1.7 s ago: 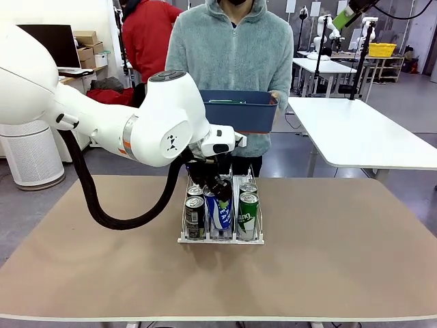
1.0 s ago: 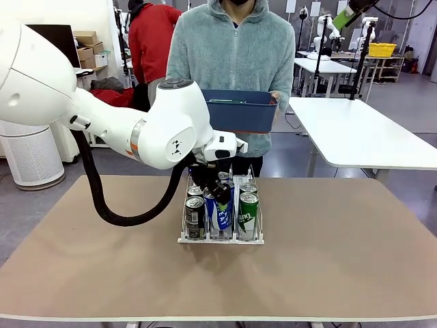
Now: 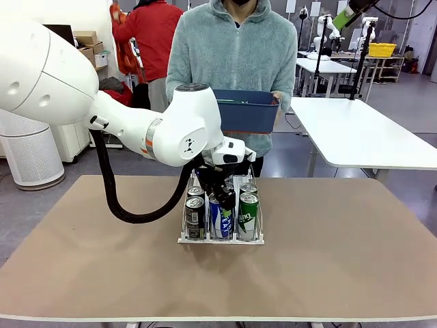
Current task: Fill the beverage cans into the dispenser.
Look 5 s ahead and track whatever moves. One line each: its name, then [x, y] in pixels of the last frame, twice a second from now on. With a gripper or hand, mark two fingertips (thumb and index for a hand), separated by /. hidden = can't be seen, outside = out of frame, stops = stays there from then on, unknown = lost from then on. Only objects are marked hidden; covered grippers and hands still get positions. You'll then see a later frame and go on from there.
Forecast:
hand on the right: [273, 96]/[278, 114] [274, 96]/[278, 115] [273, 95]/[278, 114] [272, 95]/[278, 114] [273, 95]/[278, 114] [274, 96]/[278, 115] [274, 96]/[279, 115] [274, 96]/[279, 115] [273, 96]/[278, 115] [272, 95]/[277, 114] [256, 83]/[255, 91]
robot's left gripper: [227, 214]/[216, 204] [227, 216]/[216, 205] [232, 214]/[217, 199] [233, 209]/[215, 192] [234, 210]/[216, 193] [234, 210]/[216, 193] [234, 210]/[216, 193] [229, 196]/[211, 178] [203, 158]/[185, 141] [168, 99]/[157, 83] [156, 44]/[146, 30]

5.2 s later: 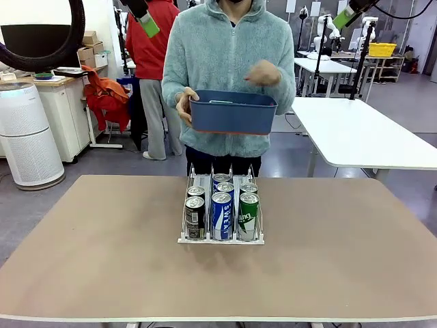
green soda can: [227, 106] [228, 107] [229, 107] [227, 92] [249, 33] [285, 38] [309, 74] [302, 90] [302, 87] [303, 85] [304, 82]
blue plastic bin: [233, 112] [235, 113] [236, 113] [236, 111] [229, 111] [231, 110] [229, 109] [223, 109] [221, 109] [219, 109] [216, 109]
hand on the left: [199, 99]/[191, 120] [200, 101]/[194, 122] [203, 101]/[197, 122] [201, 102]/[197, 124] [195, 103]/[188, 123] [195, 101]/[190, 122] [194, 100]/[188, 122] [188, 99]/[182, 120] [186, 98]/[179, 120] [184, 98]/[176, 119] [182, 97]/[173, 118]
hand on the right: [249, 77]/[244, 79] [225, 101]/[214, 103] [222, 106]/[210, 107] [227, 78]/[220, 87] [264, 30]/[256, 38] [287, 54]/[272, 55] [287, 79]/[303, 83] [282, 90]/[296, 105] [283, 89]/[298, 102] [284, 87]/[299, 100] [285, 85]/[300, 97]

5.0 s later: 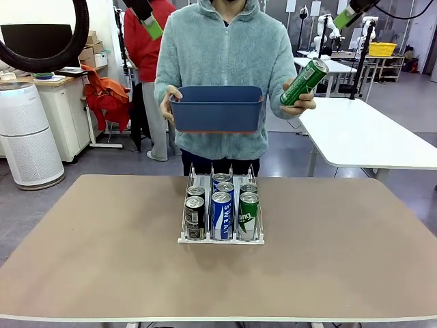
hand on the right: [285, 85]/[300, 97] [285, 84]/[300, 95] [285, 83]/[300, 94] [285, 84]/[301, 94] [286, 84]/[303, 94] [287, 84]/[304, 93] [287, 83]/[305, 92] [288, 82]/[305, 91] [286, 82]/[303, 91] stops
robot's right gripper: [345, 25]/[335, 28] [343, 42]/[331, 43] [333, 52]/[320, 52] [330, 59]/[316, 60] [327, 65]/[313, 66] [327, 70]/[313, 71] [324, 73]/[311, 74] [325, 72]/[311, 73] [317, 75]/[313, 76] [320, 70]/[312, 71] [320, 71]/[311, 72]

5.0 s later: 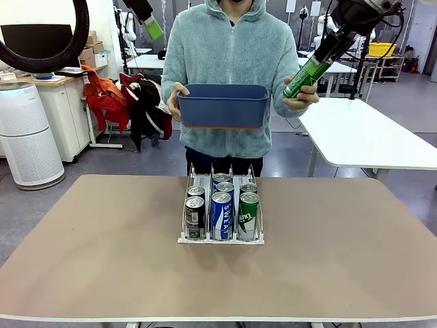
green soda can: [307, 77] [307, 77] [307, 77] [307, 78] [307, 78] [307, 79] [307, 81] [307, 98] [303, 131] [301, 147] [302, 147]
hand on the left: [188, 94]/[180, 115] [189, 93]/[182, 114] [185, 95]/[178, 116] [182, 96]/[175, 118] [181, 99]/[175, 121] [186, 96]/[180, 118] [192, 92]/[185, 115] stops
hand on the right: [285, 80]/[302, 89] [285, 80]/[302, 89] [294, 82]/[316, 92] [303, 85]/[330, 96] [312, 87]/[345, 101] [291, 103]/[302, 128] [270, 91]/[273, 118] stops
robot's right gripper: [320, 71]/[311, 72] [320, 71]/[311, 72] [320, 71]/[311, 72] [320, 71]/[311, 72] [320, 72]/[311, 73] [320, 72]/[311, 73] [320, 73]/[311, 73] [323, 87]/[312, 87] [315, 127]/[303, 129] [315, 136]/[304, 139] [316, 136]/[304, 140]

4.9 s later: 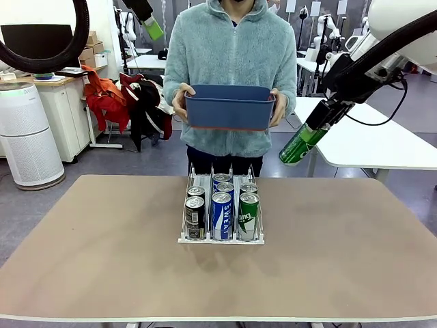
green soda can: [303, 143] [295, 162] [289, 180] [283, 197] [277, 215] [271, 215] [266, 208] [261, 208] [256, 207] [251, 205] [252, 211]
green and white soda can: [248, 216] [248, 216] [248, 216] [248, 216] [248, 216] [248, 216] [247, 215] [244, 212] [244, 208] [244, 204] [244, 204]
robot's right gripper: [316, 135]/[305, 138] [309, 156]/[293, 158] [298, 180]/[280, 183] [289, 203]/[272, 207] [289, 206]/[272, 210] [285, 206]/[268, 209] [279, 200]/[263, 202] [274, 198]/[259, 200] [266, 197]/[251, 199] [263, 195]/[248, 197] [266, 198]/[251, 201]

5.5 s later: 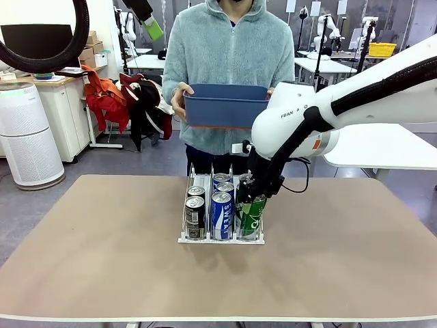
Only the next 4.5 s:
hand on the left: [193, 93]/[186, 114] [192, 93]/[185, 115] [192, 94]/[184, 115] [193, 94]/[184, 115] [193, 95]/[185, 116] [190, 88]/[178, 108] [199, 91]/[195, 102] [211, 98]/[221, 98] [203, 81]/[213, 83] [195, 64]/[205, 69]
robot's right gripper: [266, 203]/[249, 207] [269, 188]/[246, 194] [270, 189]/[246, 196] [273, 179]/[250, 185] [292, 118]/[275, 124] [294, 71]/[281, 73] [296, 44]/[283, 47] [315, 27]/[300, 30] [327, 11]/[308, 14] [328, 11]/[308, 14]

